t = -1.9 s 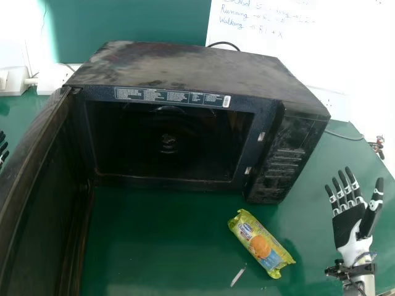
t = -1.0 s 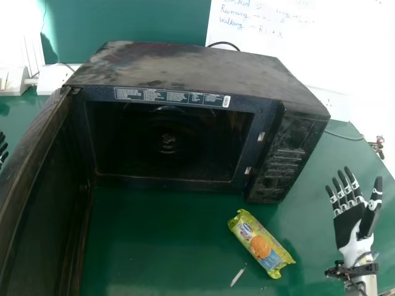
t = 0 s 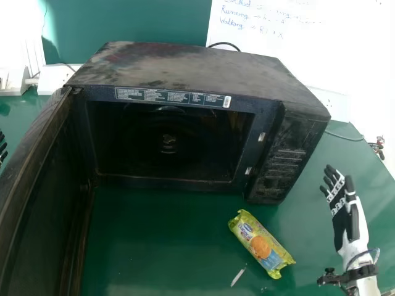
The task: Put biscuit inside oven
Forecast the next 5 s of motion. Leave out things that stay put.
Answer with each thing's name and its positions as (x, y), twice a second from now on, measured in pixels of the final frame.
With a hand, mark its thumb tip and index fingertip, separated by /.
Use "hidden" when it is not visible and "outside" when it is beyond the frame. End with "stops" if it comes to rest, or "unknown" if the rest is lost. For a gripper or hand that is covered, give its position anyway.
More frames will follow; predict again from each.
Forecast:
right robot hand: (348, 176)/(328, 166) (325, 176)/(318, 162) (303, 186)/(312, 165) (285, 196)/(304, 173) (274, 205)/(297, 181) (267, 214)/(292, 190) (260, 222)/(287, 198) (255, 230)/(282, 205) (252, 238)/(278, 211) (249, 247)/(273, 217) (258, 249)/(281, 220)

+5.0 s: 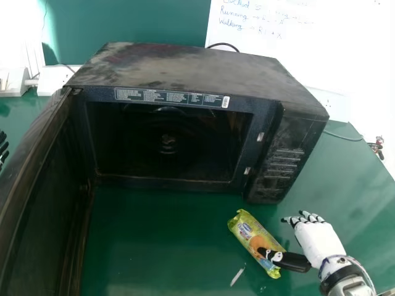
right robot hand: (258, 249)/(281, 220) (259, 249)/(282, 219) (249, 252)/(273, 219) (243, 254)/(267, 220) (242, 255)/(265, 223) (243, 256)/(265, 225) (244, 255)/(266, 227) (243, 254)/(266, 227) (243, 252)/(265, 228) (242, 249)/(264, 227) (241, 247)/(263, 226)

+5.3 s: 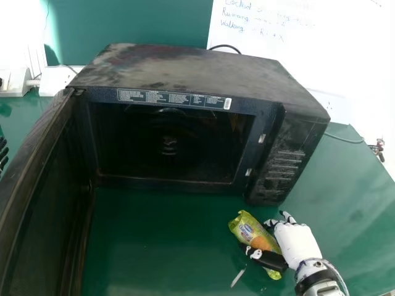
right robot hand: (240, 245)/(263, 225) (242, 243)/(266, 225) (243, 242)/(266, 225) (243, 240)/(266, 224) (242, 238)/(265, 223) (244, 232)/(266, 221) (246, 233)/(268, 223) (247, 238)/(270, 226) (248, 237)/(270, 226) (248, 233)/(271, 224) (249, 229)/(271, 223)

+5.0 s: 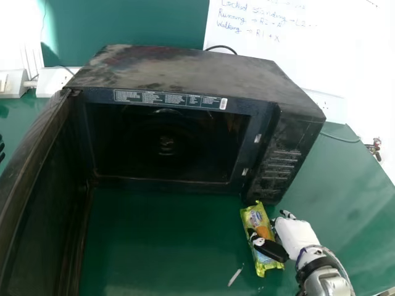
yellow-green biscuit packet: (261, 239) (260, 237) (259, 236) (254, 233) (248, 230) (243, 226) (235, 219) (222, 207) (214, 193) (209, 181) (201, 171)
right robot hand: (249, 229)/(271, 223) (248, 227)/(271, 223) (248, 224)/(270, 223) (245, 220)/(266, 222) (241, 214)/(261, 219) (237, 209)/(256, 216) (229, 201)/(248, 210) (217, 188)/(236, 198) (208, 174)/(227, 184) (204, 162)/(222, 171) (196, 152)/(214, 162)

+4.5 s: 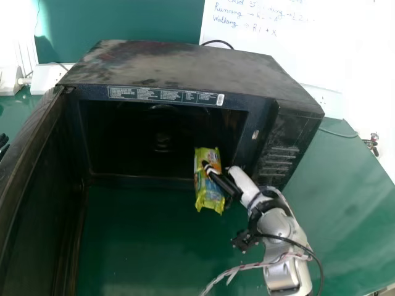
yellow-green biscuit packet: (209, 181) (201, 171) (194, 161) (186, 152) (187, 150) (187, 144) (184, 142) (183, 142) (181, 143) (182, 142) (178, 142)
right robot hand: (204, 162)/(222, 171) (196, 152)/(214, 162) (188, 142)/(206, 152) (180, 133)/(199, 142) (182, 131)/(201, 140) (183, 126)/(200, 136) (180, 125)/(197, 134) (178, 126)/(195, 134) (176, 128)/(193, 135) (176, 128)/(193, 134) (174, 125)/(191, 133)

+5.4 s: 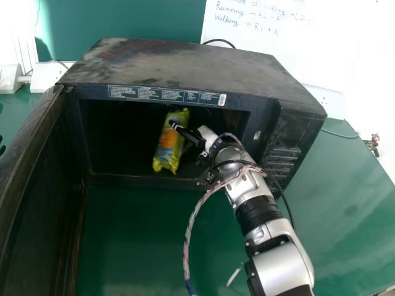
yellow-green biscuit packet: (171, 141) (161, 146) (163, 146) (163, 146) (164, 146) stops
right robot hand: (170, 122)/(188, 132) (167, 123)/(183, 130) (163, 124)/(181, 128) (164, 126)/(183, 131) (163, 134)/(182, 139) (164, 147)/(182, 147) (168, 162)/(187, 157) (174, 187)/(196, 170) (192, 205)/(211, 179) (212, 215)/(231, 188) (231, 224)/(247, 195)

